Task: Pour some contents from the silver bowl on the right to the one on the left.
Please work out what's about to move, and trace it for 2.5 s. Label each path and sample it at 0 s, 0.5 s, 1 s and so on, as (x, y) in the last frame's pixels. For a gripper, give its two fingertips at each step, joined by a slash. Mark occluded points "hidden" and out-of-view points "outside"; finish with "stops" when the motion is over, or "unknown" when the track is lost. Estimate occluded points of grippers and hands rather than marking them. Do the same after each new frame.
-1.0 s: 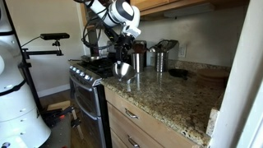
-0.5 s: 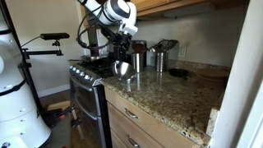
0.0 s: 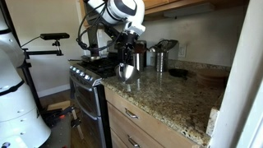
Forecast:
large silver bowl: (127, 74) (128, 73) (130, 74) (143, 82) (161, 89) (164, 92)
gripper: (123, 72)/(123, 72) (126, 72)/(126, 73) (126, 73)/(126, 73) (136, 78)/(137, 78) (164, 95)/(164, 95) (170, 93)/(167, 92)

